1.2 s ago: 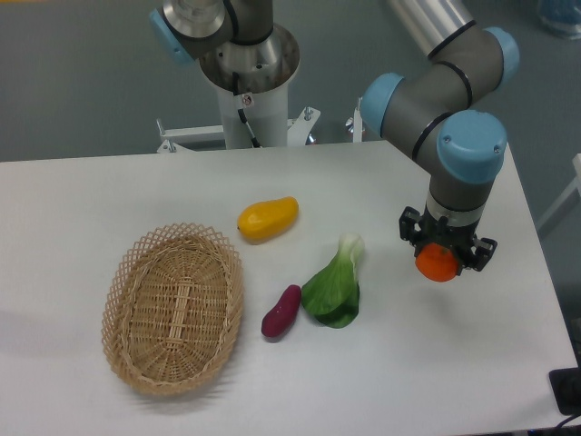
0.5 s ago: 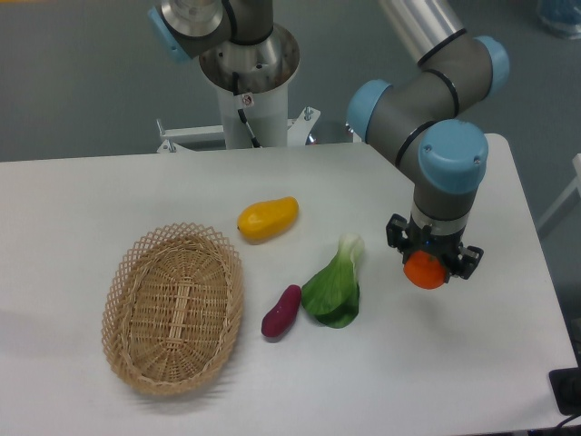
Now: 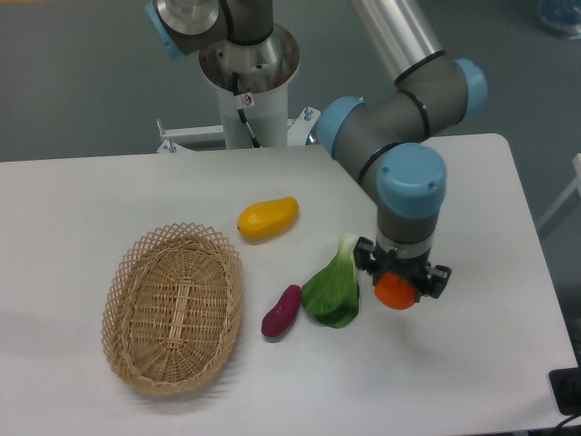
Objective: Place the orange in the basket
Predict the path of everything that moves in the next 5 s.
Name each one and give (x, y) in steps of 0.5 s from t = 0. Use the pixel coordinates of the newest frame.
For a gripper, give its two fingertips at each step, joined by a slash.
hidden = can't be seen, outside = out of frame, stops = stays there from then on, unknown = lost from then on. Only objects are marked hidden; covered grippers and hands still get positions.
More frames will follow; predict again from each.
orange: (397, 289) (343, 313) (279, 324) (224, 324) (187, 310) (179, 295) stops
gripper: (411, 294)/(384, 284) (362, 320)/(337, 309) (294, 331)/(271, 319) (233, 333)/(212, 320) (193, 318)/(176, 303) (186, 300)/(169, 285) (192, 306)/(160, 278) (202, 312)/(166, 285) (260, 315)/(215, 295) (332, 308)/(282, 295) (405, 283)/(353, 270)

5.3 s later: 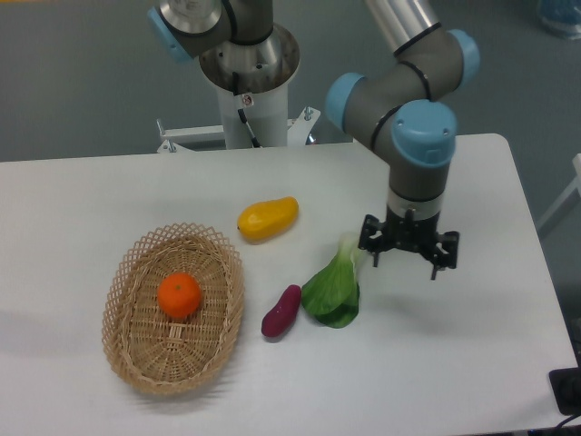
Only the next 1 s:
gripper: (430, 273)/(377, 261) (461, 266)/(409, 251) (473, 260)/(421, 245)

